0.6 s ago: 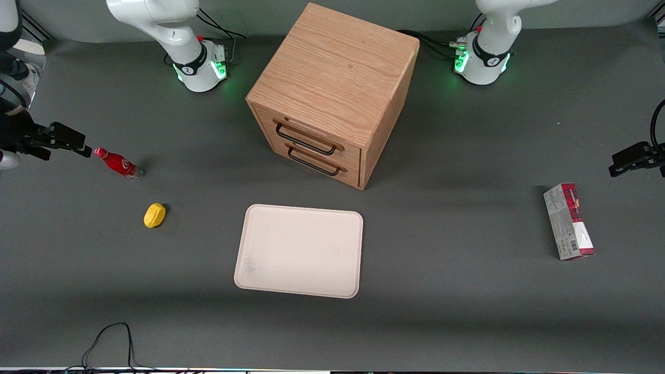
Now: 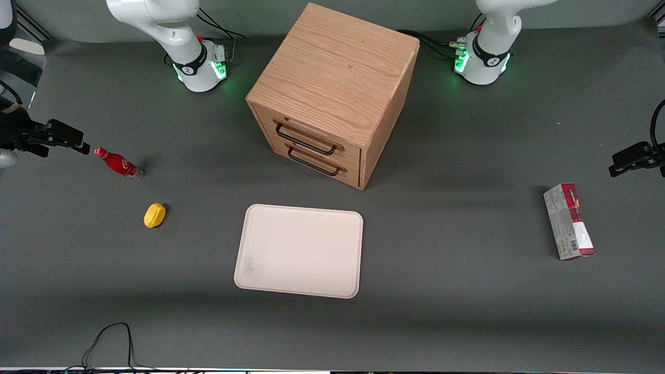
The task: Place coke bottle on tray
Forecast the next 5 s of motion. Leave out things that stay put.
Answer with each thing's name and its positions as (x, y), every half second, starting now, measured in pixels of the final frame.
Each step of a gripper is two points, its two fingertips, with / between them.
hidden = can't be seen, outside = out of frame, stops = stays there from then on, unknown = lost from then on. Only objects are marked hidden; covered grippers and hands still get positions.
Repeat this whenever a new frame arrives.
red coke bottle: (120, 164) (120, 164) (120, 164) (120, 164) (120, 164) (120, 164) (120, 164) (120, 164) (120, 164) (120, 165) (99, 167)
gripper: (50, 154)/(87, 151) (51, 151)/(88, 149) (24, 140)/(61, 138) outside/(28, 118) (23, 124)/(57, 122) (62, 141)/(91, 139) (74, 148)/(103, 147) (82, 152)/(110, 151) (89, 152)/(116, 151) (100, 153)/(110, 153) (94, 153)/(103, 153)

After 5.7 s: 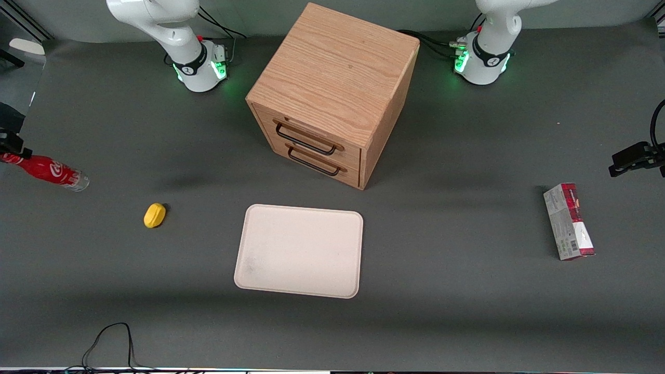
red coke bottle: (49, 170) (96, 205) (171, 241) (210, 258) (225, 261) (238, 263) (242, 266) (246, 269) stops
gripper: (18, 156)/(31, 156) (58, 191)/(71, 192) (156, 234)/(167, 236) (193, 251)/(204, 254) (217, 253)/(227, 257) (220, 254)/(230, 258) (222, 256)/(233, 259) (212, 252)/(242, 263) (211, 253)/(240, 264) (157, 247)/(188, 258) (55, 204)/(91, 208)

